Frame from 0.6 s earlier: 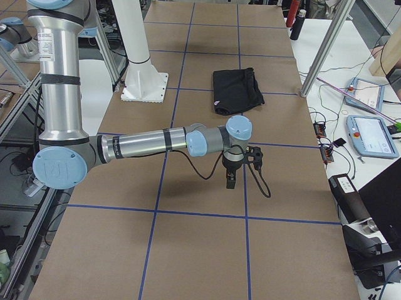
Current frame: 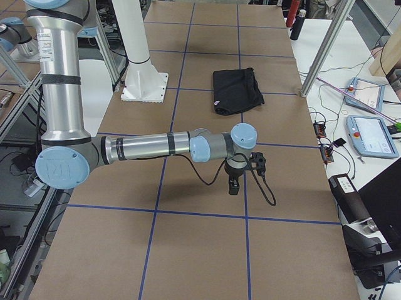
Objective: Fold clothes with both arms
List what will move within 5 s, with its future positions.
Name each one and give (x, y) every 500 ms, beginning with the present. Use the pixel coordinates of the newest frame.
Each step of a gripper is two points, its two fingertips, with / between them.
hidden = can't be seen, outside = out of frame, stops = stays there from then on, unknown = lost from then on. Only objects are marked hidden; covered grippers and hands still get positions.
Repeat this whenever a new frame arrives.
robot's right gripper: (229, 173)/(231, 192) (227, 175)/(229, 194) (224, 177)/(228, 197) (223, 179)/(227, 198) (227, 177)/(229, 197) (228, 177)/(229, 197) (228, 177)/(230, 197) (229, 176)/(231, 196) (222, 183)/(222, 204) (213, 184)/(214, 205) (213, 182)/(213, 204)

